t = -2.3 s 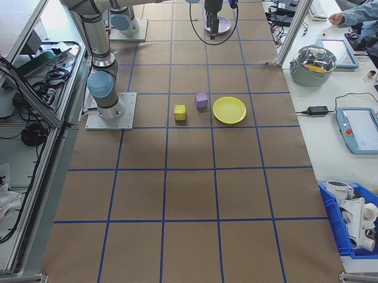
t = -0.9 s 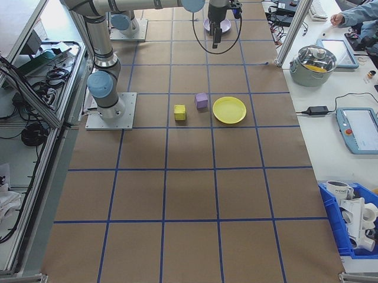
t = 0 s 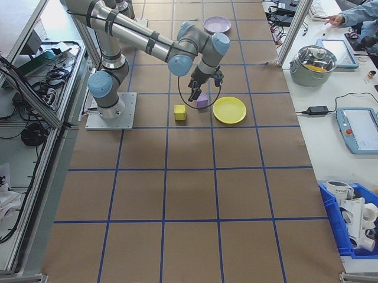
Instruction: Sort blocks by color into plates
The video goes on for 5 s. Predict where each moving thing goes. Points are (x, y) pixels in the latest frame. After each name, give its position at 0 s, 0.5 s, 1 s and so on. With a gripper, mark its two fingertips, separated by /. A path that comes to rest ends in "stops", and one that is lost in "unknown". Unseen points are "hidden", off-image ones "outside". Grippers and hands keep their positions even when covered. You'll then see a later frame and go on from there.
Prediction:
yellow block: (180, 112) (180, 112) (180, 112) (183, 112) (206, 107) (221, 104) (224, 106) (228, 108) stops
left gripper: (190, 101)/(190, 97) (186, 110)/(184, 105) (183, 115)/(180, 110) (186, 114)/(182, 109) (208, 109)/(205, 104) (224, 106)/(220, 101) (226, 106)/(222, 102) (228, 106)/(224, 102) (223, 106)/(219, 102) (214, 106)/(209, 101) (205, 107)/(200, 100)

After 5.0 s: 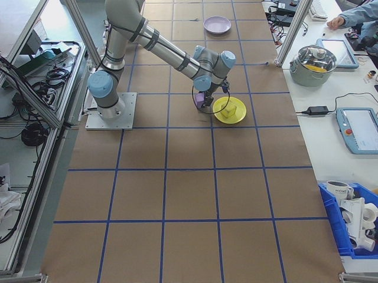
purple block: (201, 100) (203, 93) (204, 86) (205, 76) (202, 60) (199, 46) stops
left gripper: (205, 107)/(200, 100) (206, 99)/(201, 93) (206, 91)/(202, 86) (206, 81)/(202, 76) (202, 65)/(200, 60) (199, 50)/(198, 45) (197, 50)/(196, 45) (199, 50)/(198, 45) (203, 51)/(202, 46) (200, 52)/(200, 48) (195, 51)/(195, 48)

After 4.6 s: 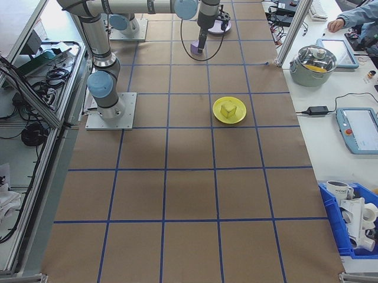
purple block: (197, 47) (197, 47) (197, 47) (197, 47) (197, 47) (198, 42) (204, 29) (210, 16) (218, 8) (220, 15) (222, 22)
left gripper: (200, 52)/(200, 49) (193, 50)/(193, 47) (189, 49)/(189, 46) stops
right gripper: outside (204, 37)/(202, 34) (203, 41)/(200, 37) (201, 48)/(197, 44) (200, 49)/(196, 45) (201, 45)/(197, 41) (206, 32)/(202, 28) (212, 20)/(209, 16) (219, 10)/(216, 7) (220, 11)/(218, 8) (221, 13)/(219, 10)

